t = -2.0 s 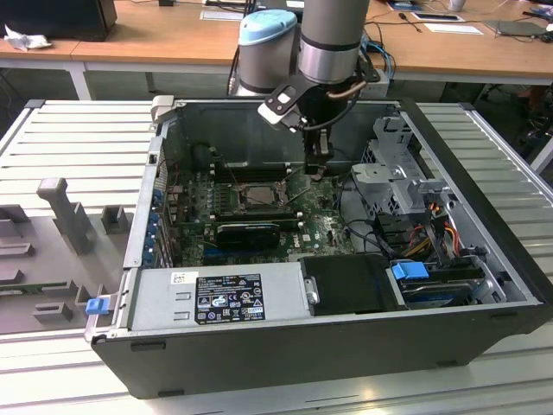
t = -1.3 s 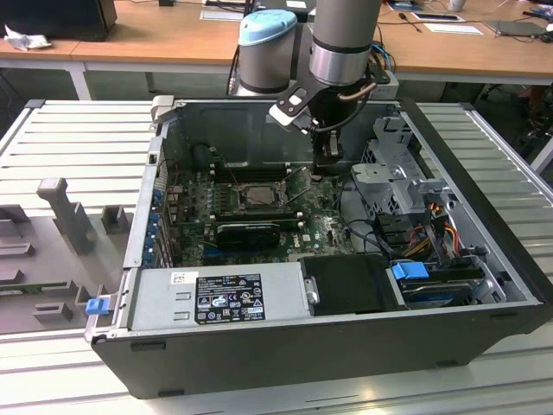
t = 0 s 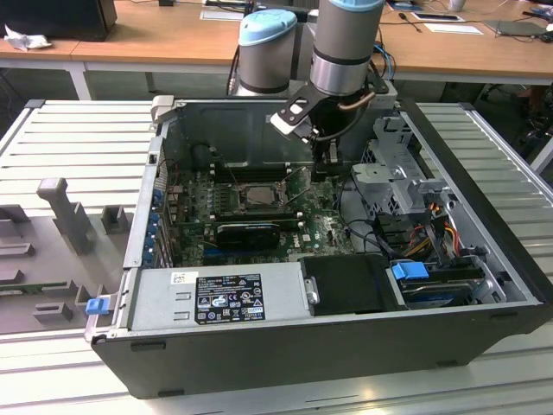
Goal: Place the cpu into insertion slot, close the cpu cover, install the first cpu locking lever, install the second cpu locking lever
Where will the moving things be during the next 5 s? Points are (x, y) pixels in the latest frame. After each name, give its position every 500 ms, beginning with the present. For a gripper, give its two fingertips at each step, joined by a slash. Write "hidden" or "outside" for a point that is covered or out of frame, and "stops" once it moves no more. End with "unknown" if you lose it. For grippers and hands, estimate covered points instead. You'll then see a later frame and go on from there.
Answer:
metal CPU socket cover: (296, 185) (294, 184) (291, 183) (287, 182) (284, 182) (274, 187) (262, 194) stops
gripper: (317, 181)/(317, 181) (312, 181)/(312, 181) (308, 181)/(308, 181) (303, 181)/(303, 181) (297, 181)/(297, 181) (290, 181)/(290, 181) (280, 182)/(280, 182) (275, 186)/(275, 186) (268, 187)/(268, 187) (264, 187)/(264, 187) (263, 187)/(263, 187)

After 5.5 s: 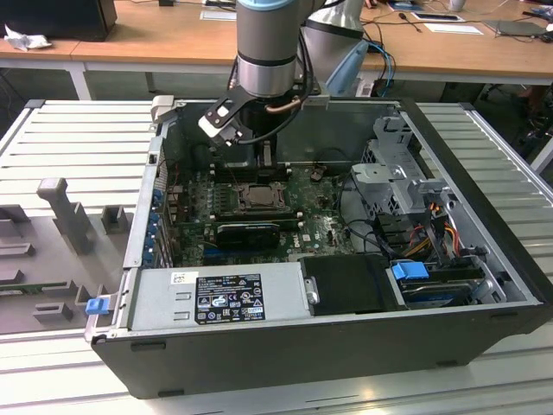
gripper: (263, 183)/(263, 183) (264, 177)/(264, 177) (264, 168)/(264, 168) stops

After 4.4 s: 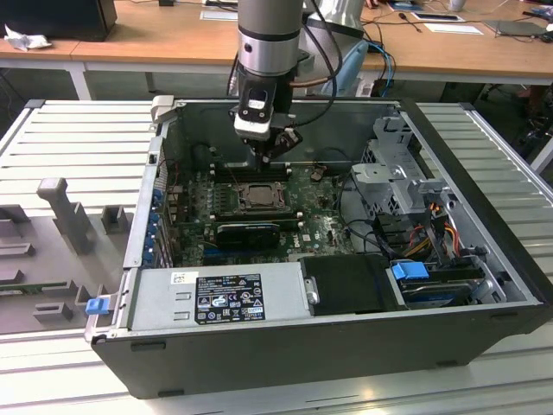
gripper: (262, 171)/(262, 171) (262, 171)/(262, 171) (262, 171)/(261, 171) (261, 171)/(261, 171) (261, 171)/(261, 171) (261, 171)/(261, 171) (261, 171)/(260, 171) (261, 171)/(260, 171) (260, 171)/(259, 171) (254, 172)/(254, 172) (242, 173)/(241, 173)

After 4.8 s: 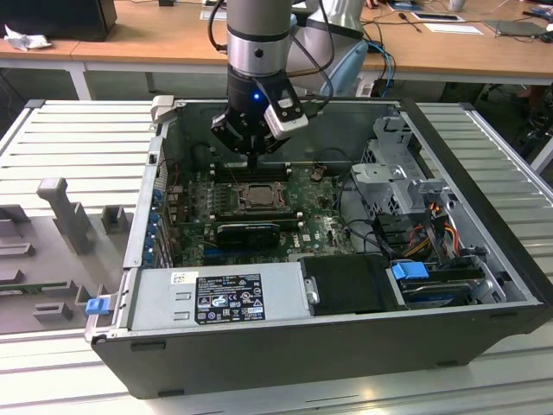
gripper: (249, 172)/(249, 172) (233, 174)/(233, 174) (219, 173)/(218, 173) (216, 165)/(215, 165) (219, 164)/(219, 164) (223, 164)/(222, 164) (225, 164)/(225, 164) (228, 164)/(228, 164) stops

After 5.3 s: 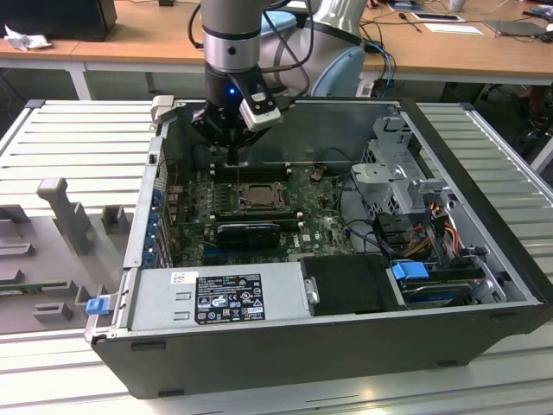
thin metal CPU locking lever: (239, 170) (240, 170) (249, 172) (254, 175) stops
gripper: (233, 164)/(233, 164) (235, 164)/(235, 164) (236, 164)/(236, 164) (238, 164)/(237, 164) (239, 164)/(239, 164) (241, 164)/(241, 164) (245, 164)/(244, 164) (247, 165)/(247, 165) (248, 168)/(248, 168) (255, 171)/(255, 171) (256, 172)/(256, 172)

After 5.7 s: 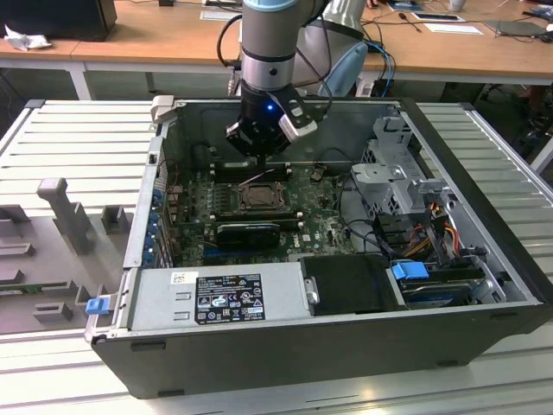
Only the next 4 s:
gripper: (260, 171)/(260, 171) (262, 174)/(262, 174) (264, 176)/(264, 176) (266, 178)/(266, 178) stops

